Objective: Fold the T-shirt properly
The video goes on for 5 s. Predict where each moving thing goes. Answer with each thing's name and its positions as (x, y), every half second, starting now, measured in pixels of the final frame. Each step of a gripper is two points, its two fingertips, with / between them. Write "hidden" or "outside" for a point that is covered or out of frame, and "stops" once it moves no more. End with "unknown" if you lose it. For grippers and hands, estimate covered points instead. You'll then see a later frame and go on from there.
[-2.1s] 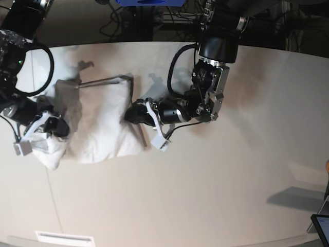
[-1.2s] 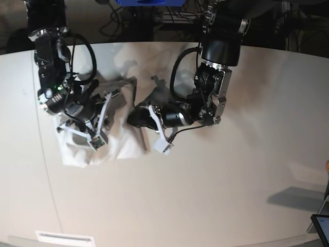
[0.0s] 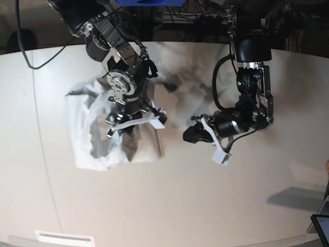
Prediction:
robot's left gripper: (184, 134)/(184, 134) (191, 134)/(191, 134) (206, 129)/(206, 129) (206, 129)/(206, 129) (206, 129)/(206, 129) (206, 126)/(206, 126) (206, 127)/(206, 127) (206, 128)/(206, 128) (206, 128)/(206, 128) (204, 128)/(204, 128) (197, 128)/(197, 128)
robot's right gripper: (135, 120)/(128, 130) (149, 138)/(131, 155) (101, 150)/(101, 151) (142, 137)/(141, 138) (124, 143)/(124, 143) (130, 146)/(129, 147) (120, 140)/(120, 141) (143, 138)/(142, 138) (136, 153)/(135, 153) (114, 117)/(114, 117) (131, 105)/(131, 105)

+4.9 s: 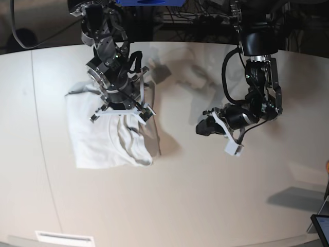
robot's left gripper: (197, 128)/(197, 128) (198, 128)/(198, 128) (198, 127)/(198, 127) (198, 127)/(198, 127) (196, 126)/(196, 126) (171, 115)/(171, 115) (156, 73)/(156, 73) (138, 60)/(138, 60) (126, 56)/(126, 56) (132, 66)/(131, 66) (136, 99)/(136, 99)
robot's right gripper: (129, 109)/(129, 109) (142, 112)/(142, 112) (140, 152)/(140, 152) (149, 139)/(149, 139) (148, 165)/(148, 165) (79, 154)/(79, 154) (41, 134)/(40, 134) (43, 111)/(42, 111) (52, 104)/(52, 105) (52, 103)/(52, 104) (74, 99)/(73, 100)

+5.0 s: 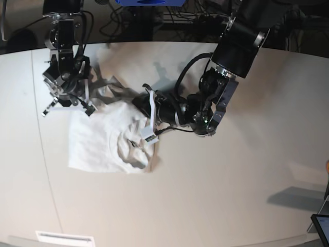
white T-shirt: (111, 130) (113, 138) (113, 142) stops
robot's left gripper: (136, 99)/(136, 99) (140, 139)/(140, 139) (144, 171)/(144, 171) (205, 162)/(205, 162) (211, 143)/(210, 143) (212, 139)/(212, 139) (211, 133)/(211, 133) (211, 133)/(211, 133) (211, 133)/(211, 133) (211, 129)/(210, 129) (200, 127)/(200, 127)
robot's right gripper: (74, 99)/(73, 100) (116, 97)/(116, 97) (115, 106)/(115, 106) (84, 127)/(83, 127) (116, 131)/(116, 132) (137, 131)/(137, 132) (133, 121)/(133, 121) (133, 135)/(132, 136) (126, 136)/(126, 136) (125, 169)/(125, 169) (114, 153)/(114, 153)

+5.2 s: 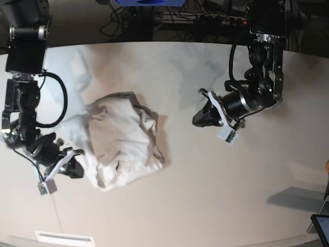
white T-shirt: (115, 142) (115, 142) (115, 142) (121, 148) stops
robot's left gripper: (193, 119)/(193, 119) (165, 92)/(165, 92) (149, 107)/(149, 107) (153, 134)/(153, 134) (162, 142)/(162, 142) (241, 129)/(241, 129) (232, 74)/(232, 74) (228, 74)/(228, 74) (225, 65)/(225, 65) (228, 20)/(228, 20) outside
robot's right gripper: (88, 173)/(88, 173) (57, 145)/(57, 145) (66, 123)/(66, 123) (92, 116)/(92, 116) (88, 119)/(87, 119) (89, 124)/(89, 124) (83, 97)/(82, 97) (81, 91)/(81, 92) (63, 84)/(63, 84) (46, 41)/(46, 41) (99, 6)/(98, 6)

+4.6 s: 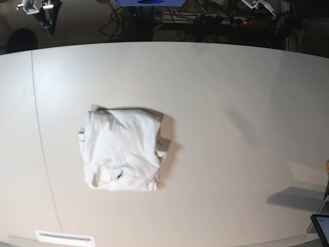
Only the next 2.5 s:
robot's left gripper: (230, 15)/(230, 15) outside outside (181, 1)/(181, 1) (181, 12)/(180, 12) (181, 13)/(181, 13)
robot's right gripper: (53, 34)/(53, 34) (103, 3)/(103, 3) (92, 10)/(92, 10) (93, 13)/(93, 13) (98, 19)/(98, 19) (99, 20)/(99, 20)

